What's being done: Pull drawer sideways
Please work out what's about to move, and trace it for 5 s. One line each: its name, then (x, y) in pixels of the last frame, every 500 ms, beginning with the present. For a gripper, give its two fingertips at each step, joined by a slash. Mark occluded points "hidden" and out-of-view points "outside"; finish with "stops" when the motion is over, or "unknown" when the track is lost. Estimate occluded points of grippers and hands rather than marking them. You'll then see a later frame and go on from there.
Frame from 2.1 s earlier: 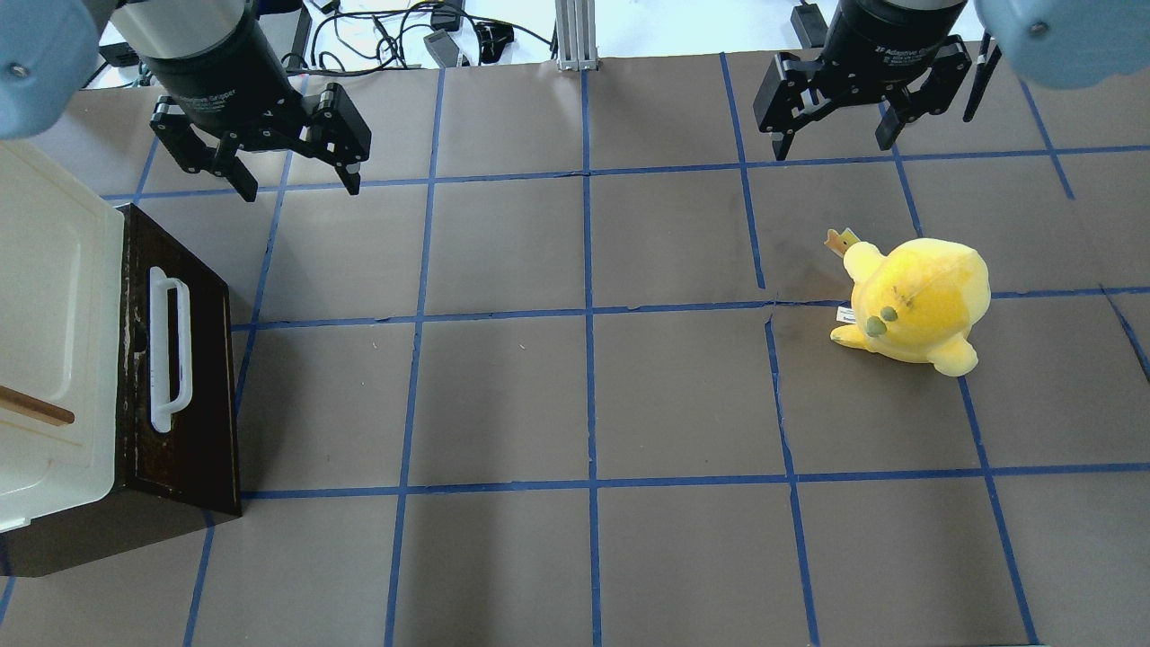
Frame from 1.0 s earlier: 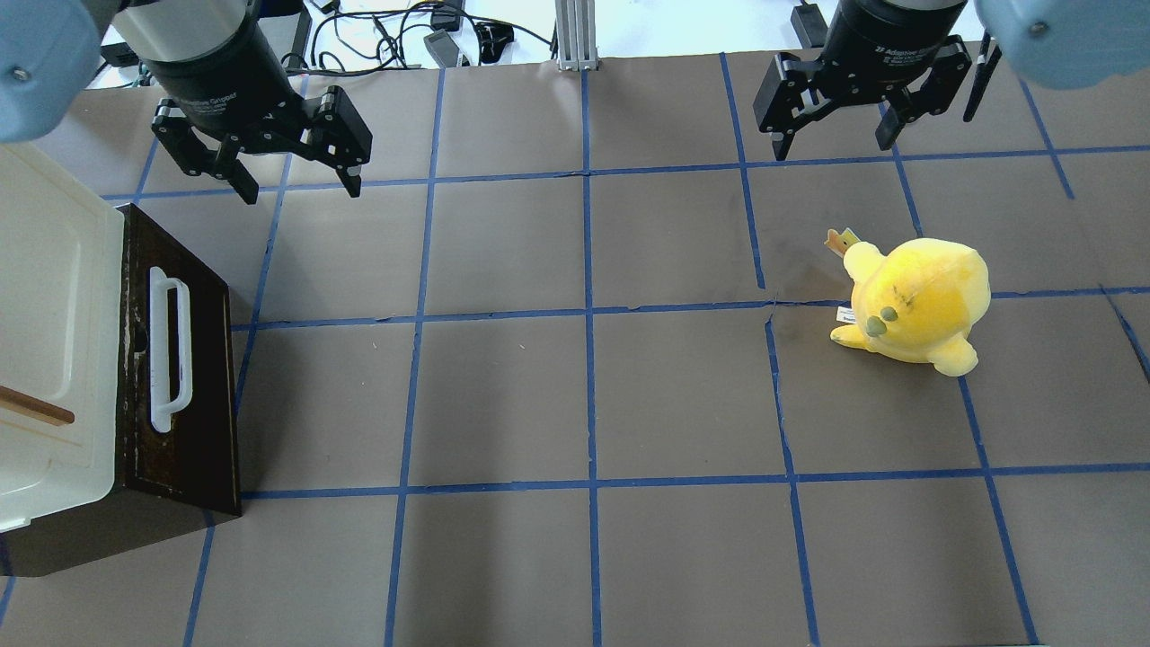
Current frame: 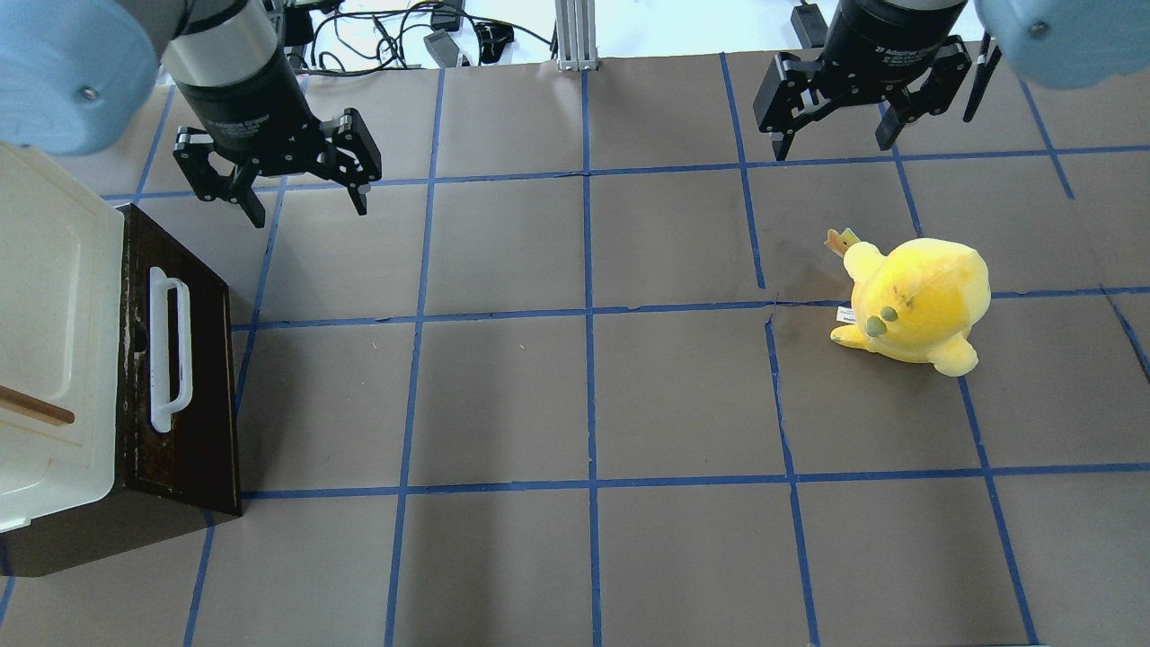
robot's left gripper: (269, 231)/(362, 219) (278, 294)/(365, 304) (240, 351)/(316, 375) (221, 367)/(284, 398) (199, 337)/(251, 379) (161, 320)/(210, 367) (147, 319)/(195, 365) (155, 325)/(198, 367) (160, 329)/(194, 363) (163, 336)/(176, 350) (163, 333)/(176, 346)

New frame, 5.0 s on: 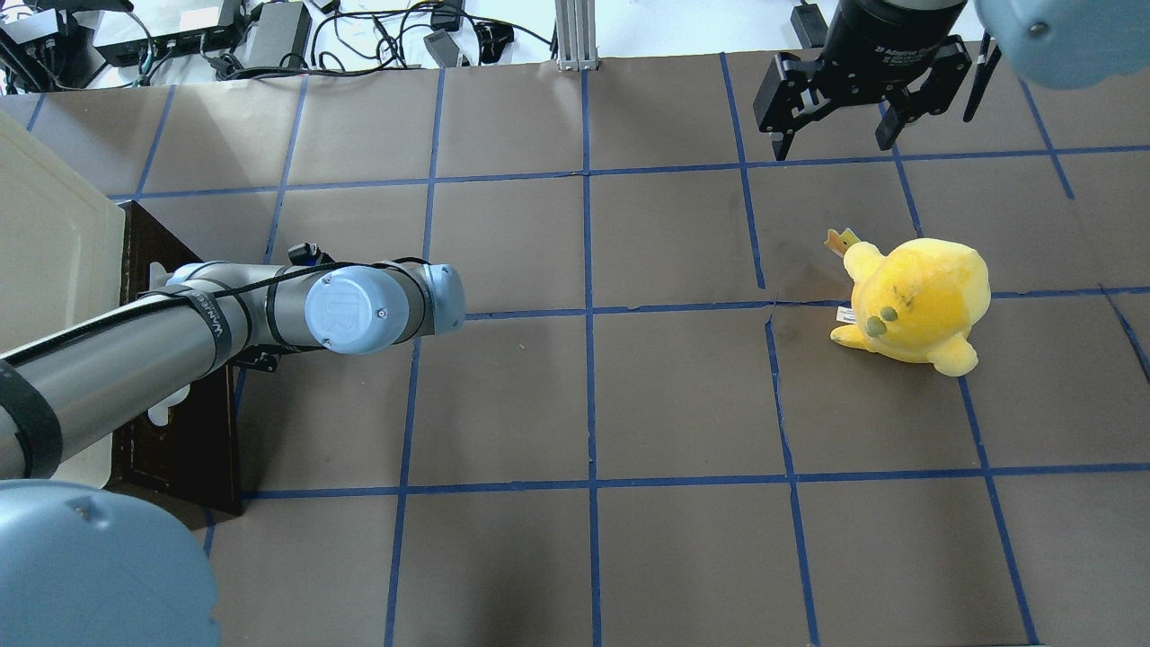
dark wooden drawer with white handle: (119, 356) (124, 356) (132, 354) (147, 352) (162, 351) (175, 349) (183, 348) (186, 347) (189, 347) stops
robot's left gripper: (163, 333)/(175, 346) (170, 334)/(182, 347) (189, 327)/(201, 339) (199, 326)/(210, 337) (216, 325)/(226, 336) (233, 324)/(243, 335) (243, 325)/(253, 336) (248, 324)/(257, 335) (248, 322)/(258, 334) (249, 322)/(259, 333) (261, 318)/(270, 329)

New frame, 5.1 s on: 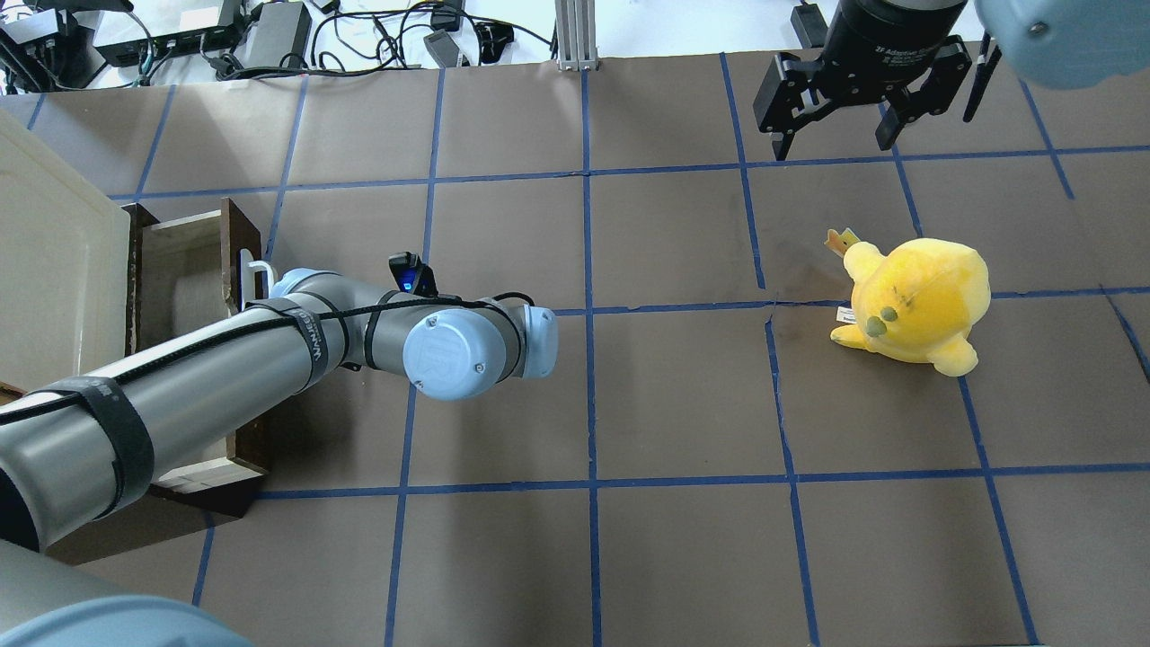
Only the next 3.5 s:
robot's left gripper: (262, 316)/(271, 328) (261, 310)/(275, 327) (252, 291)/(296, 331) (258, 260)/(327, 304) (257, 261)/(348, 278) (246, 230)/(342, 226) (250, 214)/(348, 207) (246, 228)/(345, 222)

